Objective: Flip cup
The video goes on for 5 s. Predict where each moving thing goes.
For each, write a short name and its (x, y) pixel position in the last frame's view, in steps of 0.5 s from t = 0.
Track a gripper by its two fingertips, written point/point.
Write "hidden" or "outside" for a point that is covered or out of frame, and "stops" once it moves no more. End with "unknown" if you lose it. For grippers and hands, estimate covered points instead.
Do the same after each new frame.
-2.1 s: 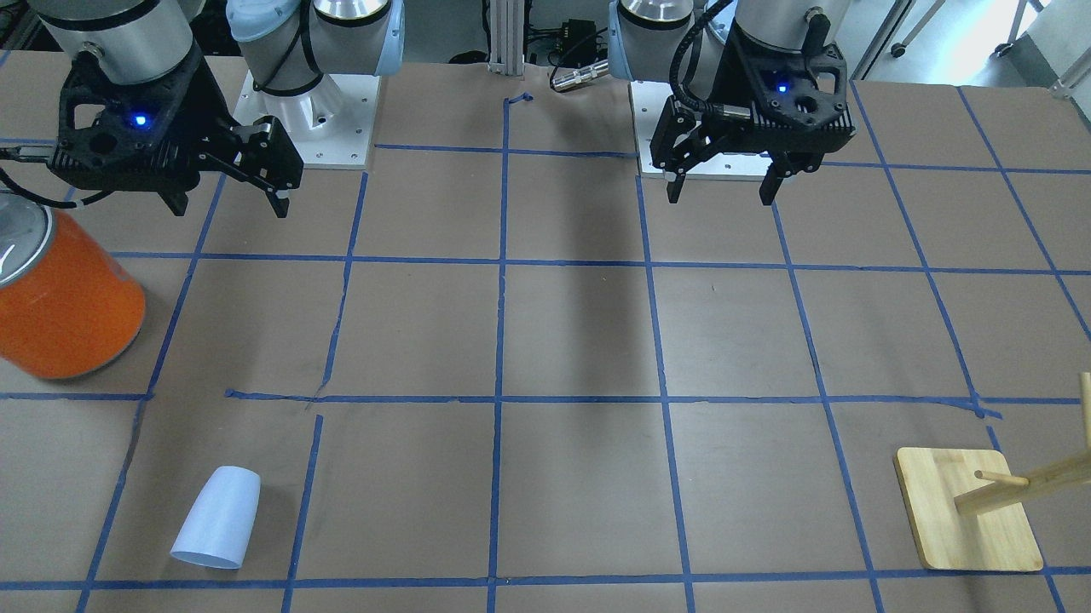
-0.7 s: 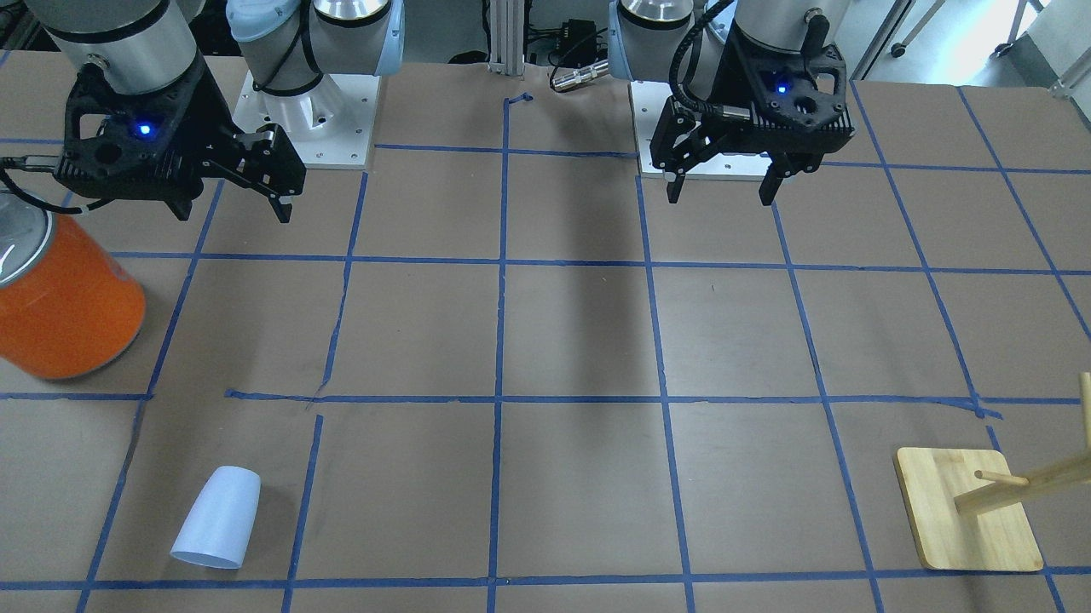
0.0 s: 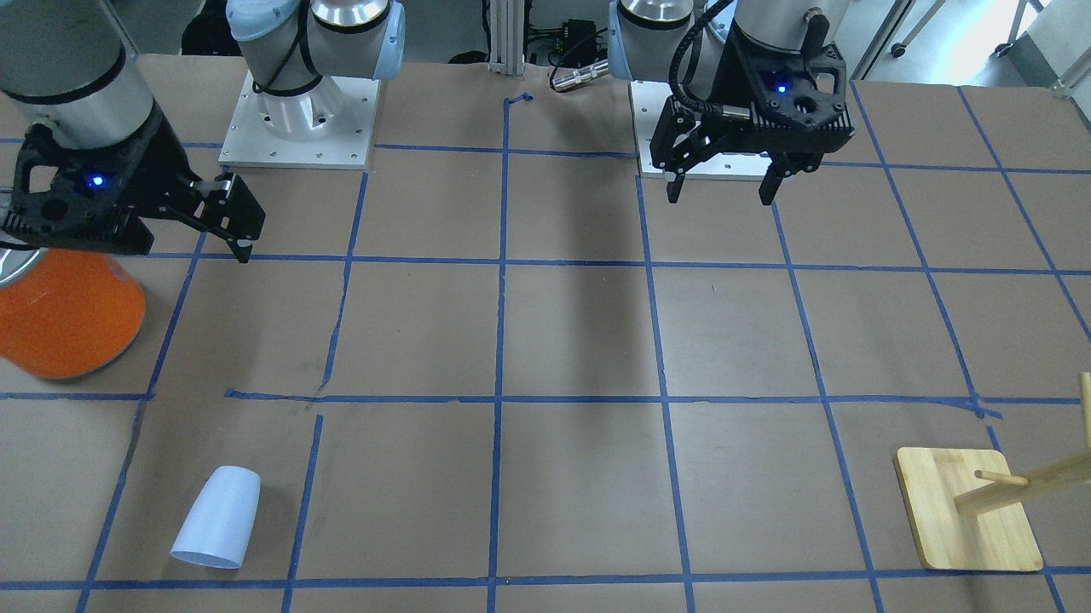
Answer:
light blue cup: (218, 518) (218, 518) (218, 518) (218, 518) (218, 518) (236, 520) (294, 527) (375, 499) (459, 467) (542, 435) (557, 429)
robot's right gripper: (245, 255)/(155, 247) (241, 380)/(157, 372) (253, 464)/(176, 455) (261, 509)/(189, 500) (259, 519)/(193, 509) (249, 521)/(191, 513) (312, 508)/(248, 522) (441, 465)/(398, 509) (514, 437)/(504, 489) (547, 414)/(546, 463) (555, 403)/(557, 451)

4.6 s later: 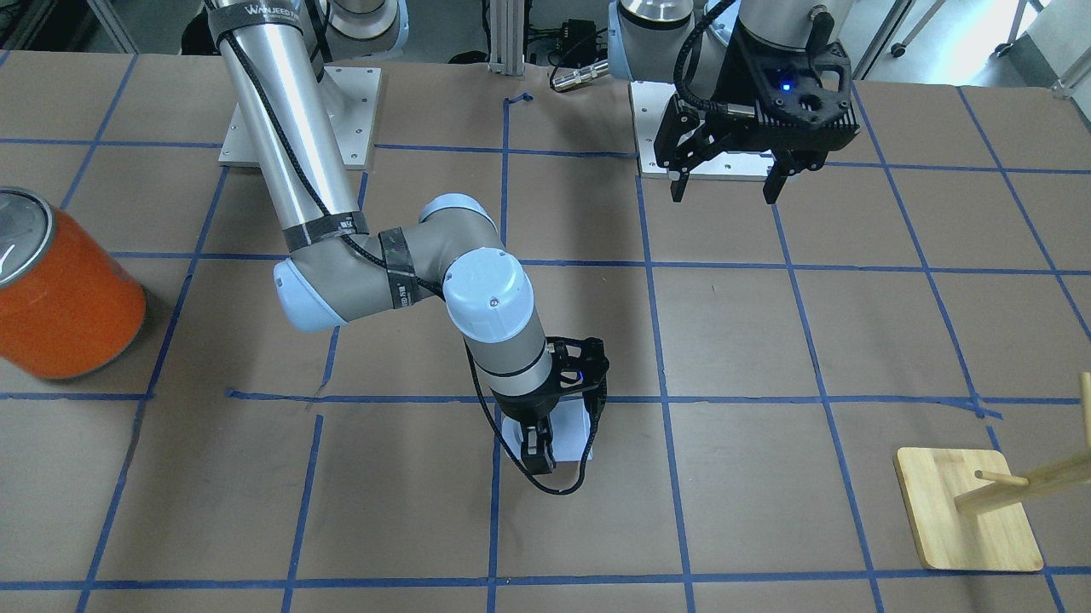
robot's left gripper: (763, 196)/(678, 195) (762, 196)/(677, 195) (761, 196)/(677, 195) (761, 196)/(677, 195) (758, 192)/(674, 190) (769, 207)/(687, 201) (710, 301)/(639, 286) (644, 374)/(584, 356) (628, 417)/(574, 402) (624, 421)/(575, 411) (600, 412)/(556, 405)
robot's right gripper: (548, 412)/(548, 460) (555, 403)/(558, 451) (558, 402)/(561, 449) (560, 392)/(562, 450) (551, 386)/(536, 445) (438, 371)/(378, 417) (297, 341)/(210, 361) (251, 240)/(158, 236) (245, 223)/(152, 211) stops

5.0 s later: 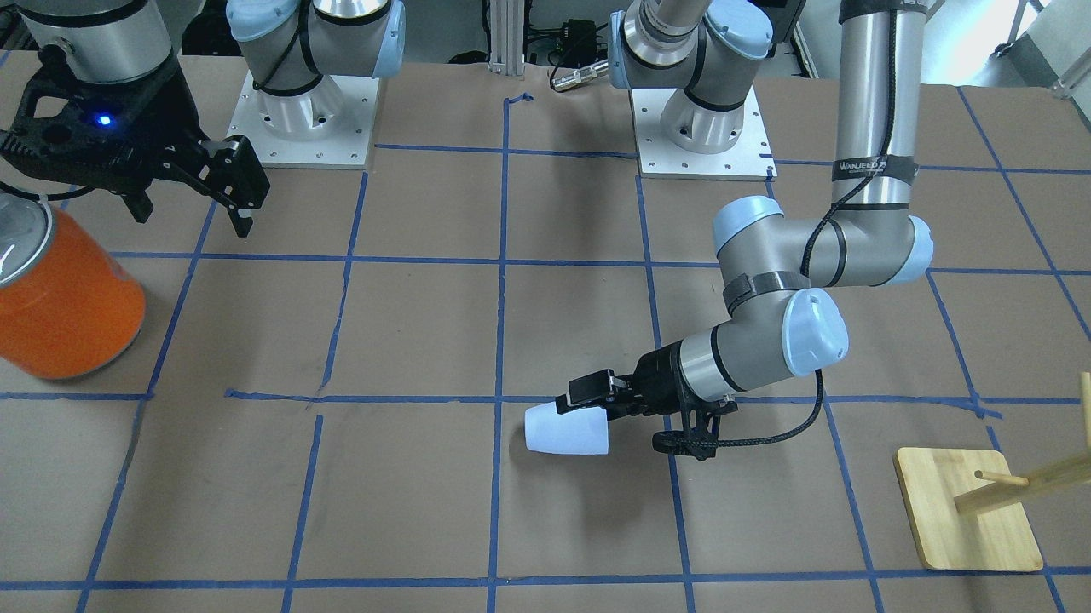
light blue cup: (568, 426) (564, 427) (561, 429) (556, 429) (608, 441) (703, 459) (762, 472) (774, 480) (782, 485) stops
robot's left gripper: (601, 412)/(557, 405) (587, 413)/(549, 409) (563, 417)/(555, 416) (552, 417)/(550, 417) (603, 428)/(600, 428) (710, 439)/(707, 438) (745, 466)/(741, 465) (756, 470)/(753, 469) (766, 469)/(752, 466) (809, 410)/(746, 397) (815, 269)/(742, 257)

